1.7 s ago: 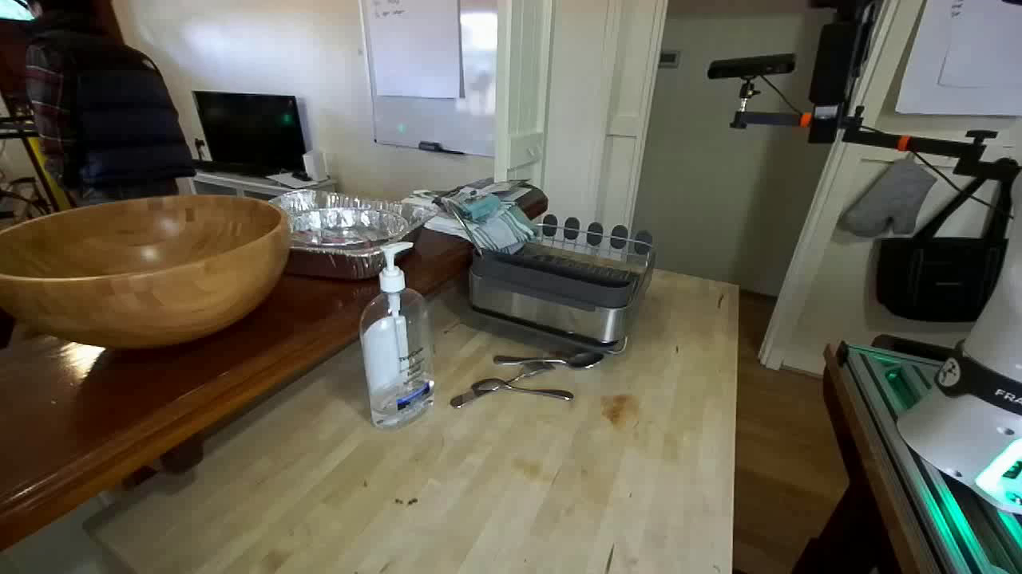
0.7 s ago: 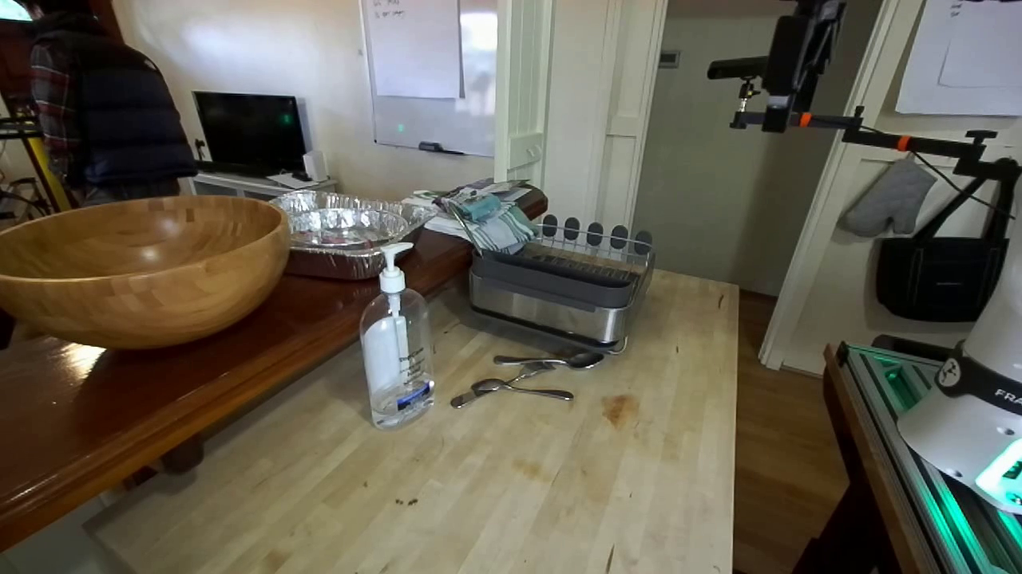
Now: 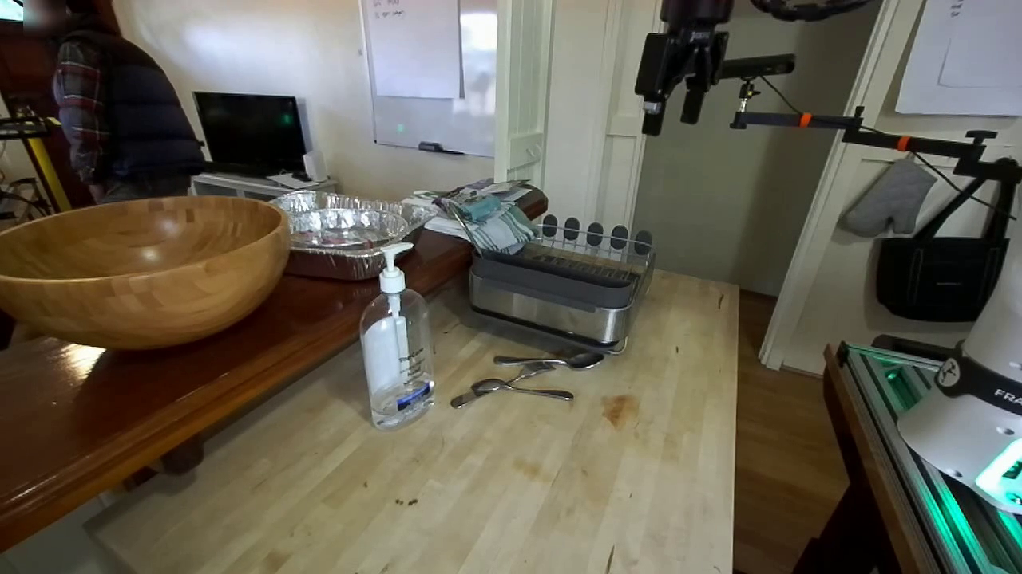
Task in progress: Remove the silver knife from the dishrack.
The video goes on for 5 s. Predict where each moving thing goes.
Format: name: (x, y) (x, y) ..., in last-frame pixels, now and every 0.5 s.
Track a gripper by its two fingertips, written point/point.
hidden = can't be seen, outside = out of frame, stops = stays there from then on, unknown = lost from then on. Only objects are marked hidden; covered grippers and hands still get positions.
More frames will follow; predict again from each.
gripper: (688, 122)/(653, 134) (657, 135)/(620, 149) (656, 133)/(618, 147) (630, 149)/(590, 161) (587, 166)/(546, 177) (560, 169)/(518, 179) (539, 173)/(499, 180) (537, 171)/(497, 177) (519, 182)/(482, 187) (497, 189)/(465, 194) (491, 203)/(460, 210)

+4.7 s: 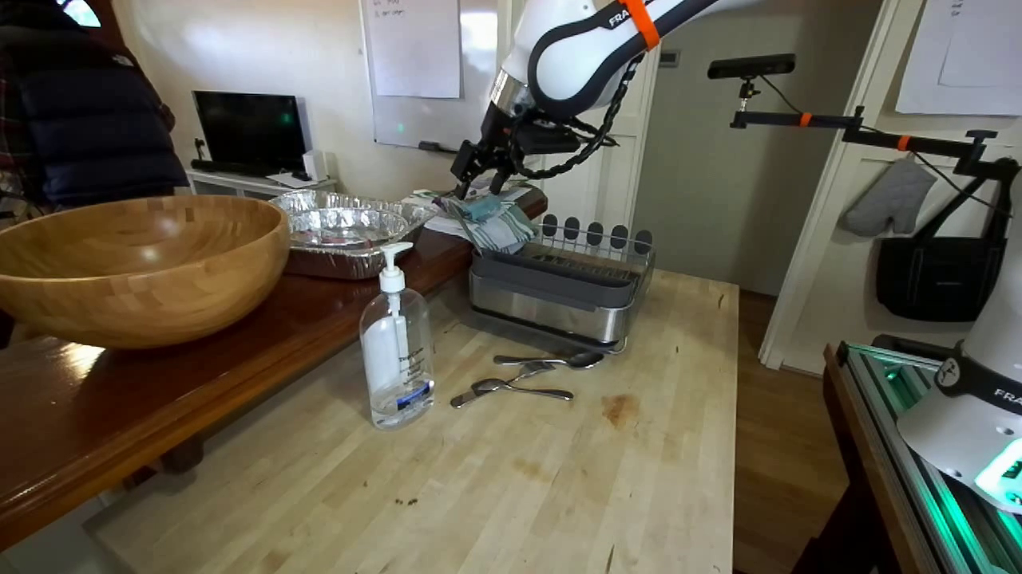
silver knife: (474, 241) (474, 241) (474, 241) (474, 241) (474, 244) (474, 243) (475, 221) (475, 200) (484, 202) (516, 265) (547, 329)
gripper: (493, 192)/(461, 198) (490, 206)/(459, 213) (485, 209)/(454, 217) (472, 218)/(451, 224) (463, 225)/(456, 227) (461, 224)/(454, 226) (459, 199)/(452, 201) (465, 172)/(458, 173) (468, 152)/(461, 154) (472, 149)/(466, 151) (479, 158)/(473, 161)

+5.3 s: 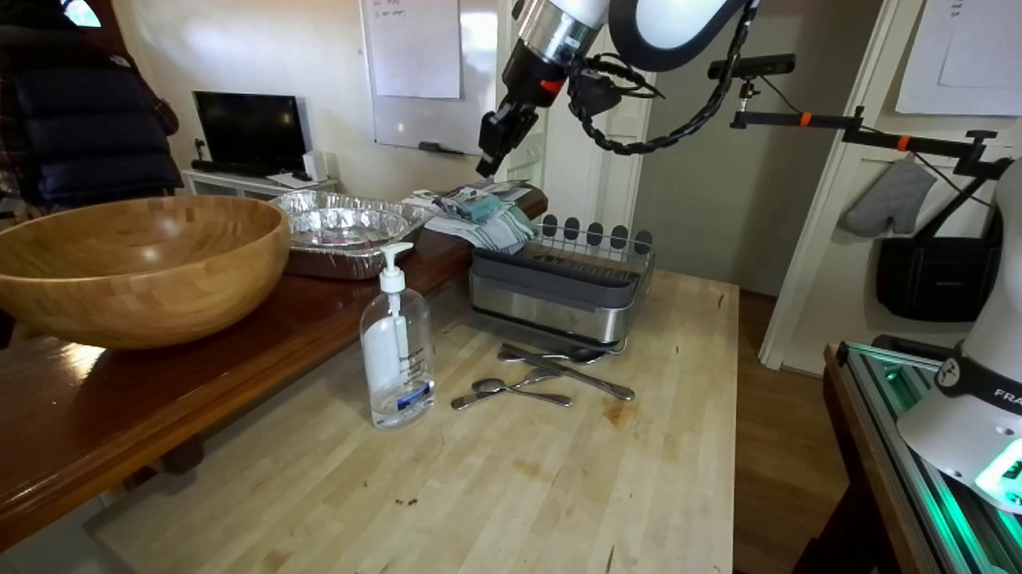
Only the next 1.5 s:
gripper: (489, 171)/(483, 174) (521, 191)/(505, 200) (555, 202)/(532, 219) (582, 217)/(558, 236)

